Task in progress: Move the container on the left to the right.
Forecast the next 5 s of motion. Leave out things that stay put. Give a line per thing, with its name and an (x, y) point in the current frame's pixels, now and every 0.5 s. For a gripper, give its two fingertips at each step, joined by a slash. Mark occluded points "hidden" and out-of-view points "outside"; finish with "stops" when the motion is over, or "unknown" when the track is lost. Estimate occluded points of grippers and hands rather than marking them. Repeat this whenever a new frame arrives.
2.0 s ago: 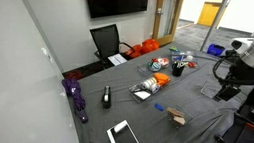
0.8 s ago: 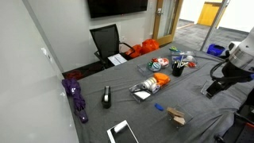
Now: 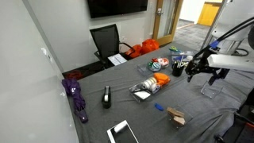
gripper: (208, 83)/(189, 80) (202, 78)/(183, 72) (190, 75)/(174, 67) (188, 74)/(172, 66) (186, 77)/(172, 68) (182, 82)/(171, 74) (178, 84)/(169, 76) (175, 87)/(167, 79) (172, 89)/(165, 81) stops

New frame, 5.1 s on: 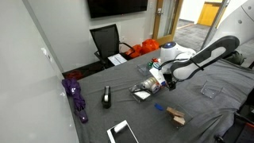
clear container with tape rolls and orange item: (150, 87) (150, 87) (150, 87) (150, 87) (150, 87) (150, 87) (150, 85) (150, 83) (152, 82) (155, 83) (159, 84)
gripper: (170, 90)/(163, 82) (170, 90)/(164, 82) (172, 90)/(164, 83) (171, 90)/(164, 82) (168, 92)/(162, 83) (165, 91)/(162, 86) (163, 89)/(163, 87) (163, 88)/(162, 87) (164, 87)/(163, 86) (168, 85)/(168, 85) (172, 86)/(171, 86)

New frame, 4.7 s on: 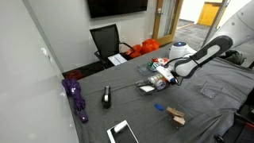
clear container with tape rolls and orange item: (156, 83) (160, 84) (165, 85) (169, 86) (171, 87) (172, 87) (172, 87) (173, 84) (177, 78) (184, 71) (193, 67)
gripper: (169, 85)/(169, 85) (174, 86)/(173, 86) (180, 86)/(180, 86) (184, 86)/(184, 86) (188, 88)/(187, 87) (189, 87)/(188, 86) (189, 87)/(188, 86) (189, 85)/(188, 85) (192, 80)/(191, 79) (199, 74)/(198, 73) (207, 69)/(207, 69)

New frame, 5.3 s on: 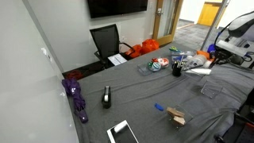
clear container with tape rolls and orange item: (197, 65) (199, 64) (198, 65) (201, 65) (204, 65) (203, 67) (204, 69) (206, 70) (207, 72) stops
gripper: (211, 67)/(210, 67) (212, 66)/(212, 66) (212, 67)/(211, 67) (216, 67)/(215, 67) (221, 68)/(220, 68) (220, 72)/(220, 71) (225, 72)/(225, 72) (226, 75)/(226, 74) (224, 78)/(224, 77) (225, 77)/(223, 75) (227, 76)/(222, 72)

